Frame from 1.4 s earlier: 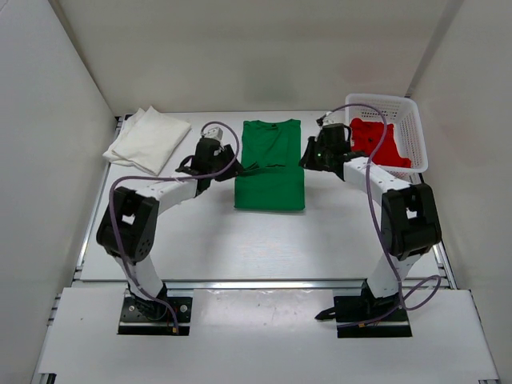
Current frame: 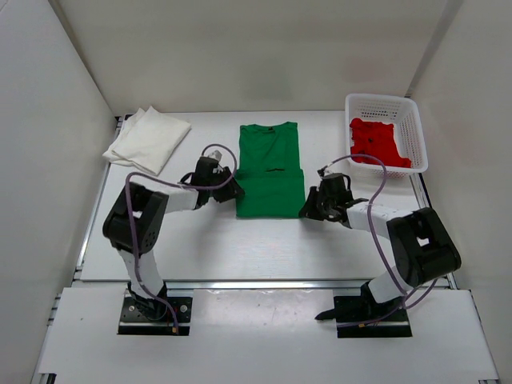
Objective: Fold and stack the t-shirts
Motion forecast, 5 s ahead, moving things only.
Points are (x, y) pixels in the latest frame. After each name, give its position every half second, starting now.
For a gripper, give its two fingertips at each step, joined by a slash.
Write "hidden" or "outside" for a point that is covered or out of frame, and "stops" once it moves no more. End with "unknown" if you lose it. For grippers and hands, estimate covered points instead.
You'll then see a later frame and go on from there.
green t-shirt: (270, 172) (270, 173) (270, 173) (269, 185) (268, 201) (271, 181) (270, 171) (266, 169) (258, 166) (260, 165) (269, 162)
robot's left gripper: (238, 194)/(244, 192) (228, 212)/(238, 210) (238, 214)/(240, 214) (235, 224)/(235, 224) (233, 219)/(233, 219) (235, 156)/(235, 156) (222, 141)/(230, 136) (249, 162)/(256, 159) (226, 161)/(234, 155) (216, 168)/(229, 162) (249, 158)/(249, 158)
robot's right gripper: (300, 213)/(301, 213) (303, 213)/(311, 215) (300, 212)/(305, 214) (300, 226)/(301, 226) (302, 224)/(304, 224) (297, 154)/(299, 155) (291, 141)/(300, 143) (285, 144)/(286, 144) (279, 143)/(281, 144) (275, 117)/(288, 118) (276, 107)/(290, 105)

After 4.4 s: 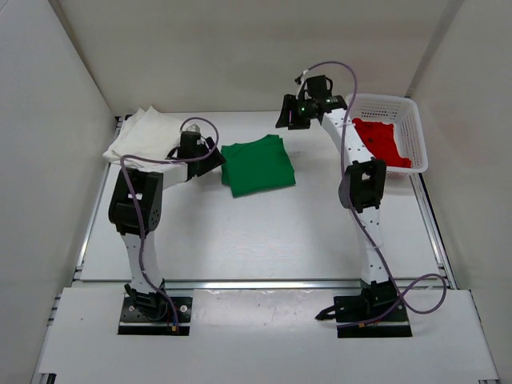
green t-shirt: (258, 166) (267, 163) (239, 153) (167, 145) (149, 142) stops
red t-shirt: (375, 144) (375, 144) (375, 144) (375, 144) (375, 144) (375, 144) (372, 142) (362, 133) (349, 136) (324, 169) (319, 175)
robot's left gripper: (212, 168)/(225, 161) (247, 160)/(247, 160) (211, 119)/(211, 119) (133, 169)/(140, 150) (221, 149)/(238, 140) (274, 226)/(292, 229) (271, 229)/(289, 233) (266, 217)/(283, 220) (233, 196)/(248, 191) (208, 194)/(223, 187) (214, 198)/(229, 192)
robot's right gripper: (276, 127)/(287, 129) (273, 104)/(287, 103) (296, 121)/(312, 121) (264, 150)/(278, 148) (320, 137)/(322, 137) (373, 143)/(386, 151) (371, 132)/(373, 133) (378, 113)/(380, 114) (315, 47)/(318, 46) (306, 116)/(310, 115) (275, 228)/(292, 217)

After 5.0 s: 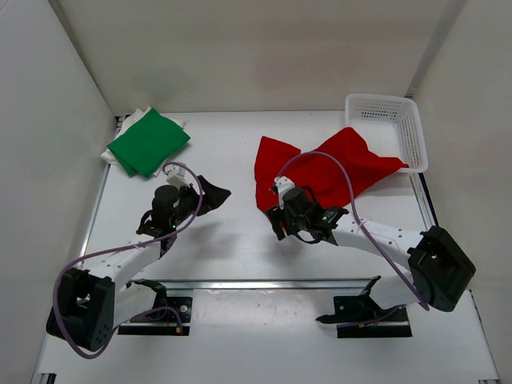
red t-shirt: (319, 175) (319, 175) (324, 144) (299, 113) (233, 166) (265, 201) (265, 201) (265, 201) (266, 200) (266, 205) (266, 206)
robot's left gripper: (214, 198)/(229, 192) (217, 198)/(231, 193) (220, 200)/(234, 195) (218, 198)/(232, 193) (203, 199)/(217, 193) (209, 197)/(226, 190) (205, 211)/(224, 205) (203, 213)/(223, 208) (208, 191)/(228, 186) (196, 193)/(216, 188) (201, 215)/(217, 212)
robot's right gripper: (275, 228)/(292, 218) (282, 218)/(287, 215) (324, 111)/(328, 110) (268, 43)/(272, 41) (290, 103)/(292, 102) (302, 139)/(311, 141) (264, 200)/(275, 196) (268, 207)/(275, 204) (284, 175)/(286, 175) (325, 106)/(327, 106) (284, 189)/(294, 186)

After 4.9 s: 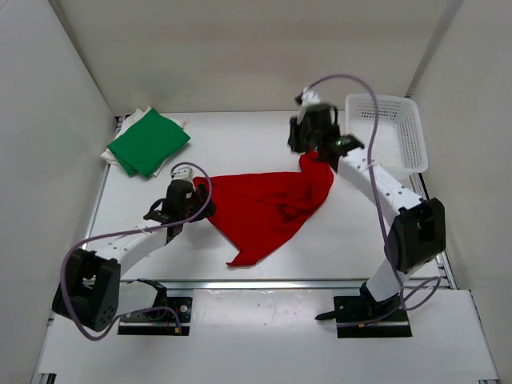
red t-shirt: (266, 206) (266, 206) (265, 206) (261, 206) (261, 206) (261, 206) (261, 206) (248, 179) (242, 180) (245, 190) (244, 173)
robot's left gripper: (200, 210)/(215, 206) (200, 212)/(215, 208) (190, 199)/(203, 192) (182, 185)/(194, 178) (176, 183)/(186, 178) (179, 183)/(186, 180) (187, 184)/(187, 184) (190, 126)/(190, 126) (139, 84)/(139, 84) (157, 109)/(157, 109) (154, 63)/(154, 63)
robot's right gripper: (288, 143)/(293, 142) (279, 205)/(291, 200) (278, 204)/(288, 198) (284, 198)/(286, 197) (285, 190)/(287, 189) (288, 182)/(290, 181) (292, 178)/(294, 177) (314, 136)/(316, 136) (311, 86)/(315, 85) (337, 71)/(340, 70) (360, 23)/(362, 22)

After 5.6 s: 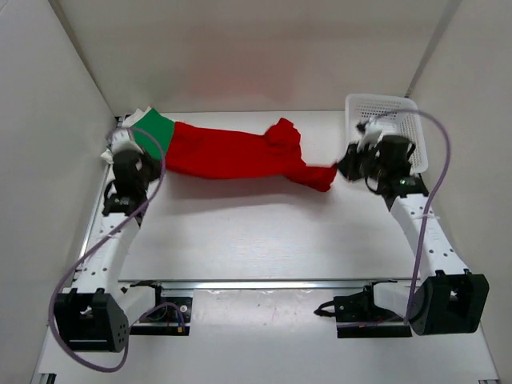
red t-shirt: (243, 154) (242, 183) stops
robot's left gripper: (156, 159)/(156, 159) (145, 205)/(162, 191) (165, 208)/(169, 205) (201, 183)/(213, 180) (219, 177)/(241, 175) (215, 174)/(237, 173) (228, 172)/(251, 175) (214, 159)/(236, 158) (184, 163)/(185, 163) (153, 209)/(158, 206) (148, 230)/(151, 227)
robot's right gripper: (334, 164)/(336, 164) (321, 228)/(326, 227) (323, 222)/(325, 222) (312, 205)/(335, 210) (307, 176)/(335, 177) (309, 171)/(337, 172) (305, 171)/(332, 170) (305, 165)/(333, 164) (294, 178)/(296, 178) (290, 214)/(300, 212) (287, 220)/(292, 219)

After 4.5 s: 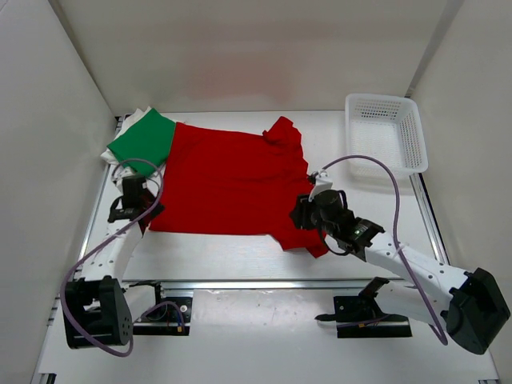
red t-shirt: (242, 185) (242, 185) (242, 185) (242, 185) (243, 185) (245, 185) (245, 181) (242, 173) (243, 173) (247, 176) (250, 178)
robot's left gripper: (153, 209)/(157, 206) (148, 230)/(151, 227) (150, 234)/(155, 227) (152, 225)/(152, 225) (158, 205)/(158, 205) (177, 206)/(177, 206) (169, 204)/(169, 204) (163, 196)/(163, 196) (166, 191)/(166, 191) (170, 182)/(170, 182) (167, 175)/(167, 175)
robot's right gripper: (290, 214)/(300, 212) (287, 220)/(292, 219) (283, 221)/(288, 219) (285, 219)/(290, 217) (315, 224)/(327, 226) (327, 220)/(340, 226) (328, 175)/(330, 176) (335, 177)/(346, 182) (330, 199)/(342, 204) (317, 196)/(319, 197) (326, 174)/(328, 175)

